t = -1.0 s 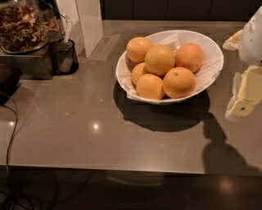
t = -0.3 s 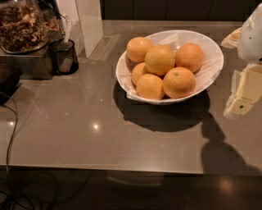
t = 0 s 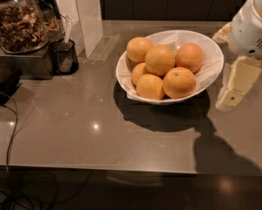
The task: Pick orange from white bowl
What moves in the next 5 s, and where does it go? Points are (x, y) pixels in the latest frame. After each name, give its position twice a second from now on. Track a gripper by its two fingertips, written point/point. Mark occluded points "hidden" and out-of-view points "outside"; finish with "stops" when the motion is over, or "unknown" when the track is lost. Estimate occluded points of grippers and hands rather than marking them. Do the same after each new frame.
robot gripper with cream fingers: (221, 107)/(214, 39) (207, 97)/(200, 36) (200, 94)/(195, 36) (197, 91)/(193, 40) (186, 87)/(180, 39) (172, 81)/(164, 36) (162, 74)/(153, 29) (165, 74)/(159, 31) (160, 67)/(157, 34) (156, 64)/(153, 37) (159, 71)/(155, 40)

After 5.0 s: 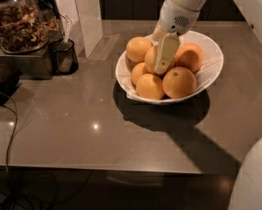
orange: (160, 60) (160, 60) (160, 60) (160, 60) (160, 59) (161, 59) (162, 58) (165, 52) (165, 47) (171, 51) (179, 57)
robot gripper with cream fingers: (159, 71)/(155, 40) (161, 74)/(160, 47) (162, 74)/(161, 48) (161, 74)/(161, 48) (161, 73)/(161, 49) (161, 73)/(162, 49) (162, 72)/(163, 48) (165, 67)/(166, 39) (167, 64)/(163, 30) (174, 70)/(168, 34) (181, 77)/(174, 37)

